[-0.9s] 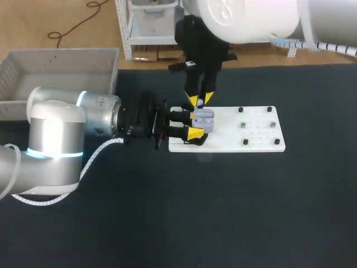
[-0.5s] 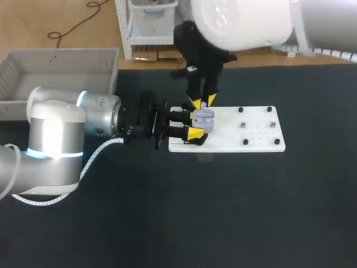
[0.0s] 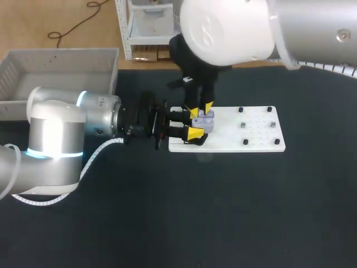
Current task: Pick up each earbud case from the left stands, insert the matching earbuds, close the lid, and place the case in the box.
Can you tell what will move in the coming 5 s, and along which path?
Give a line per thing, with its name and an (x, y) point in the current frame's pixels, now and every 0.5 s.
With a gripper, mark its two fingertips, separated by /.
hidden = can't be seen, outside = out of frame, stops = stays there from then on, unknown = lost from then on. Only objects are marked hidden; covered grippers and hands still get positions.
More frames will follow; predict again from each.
robot's right gripper: (198, 115)/(204, 113) (194, 115)/(200, 113) (196, 114)/(202, 112) (197, 117)/(203, 114) (197, 116)/(203, 114) (198, 117)/(203, 115) (197, 118)/(202, 116) (192, 118)/(200, 115) (191, 107)/(223, 98) (206, 100)/(242, 101) (205, 115)/(240, 115)

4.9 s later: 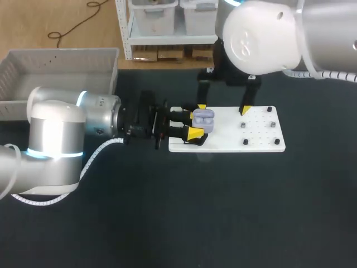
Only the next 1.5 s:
lavender earbud case: (203, 121) (203, 124) (197, 111) (159, 77)
robot's left gripper: (204, 123)/(203, 130) (204, 123)/(203, 130) (198, 111)/(198, 118) (159, 77)/(161, 84)
robot's right gripper: (206, 113)/(241, 114) (203, 112)/(239, 112) (216, 102)/(253, 96) (228, 110)/(264, 105)

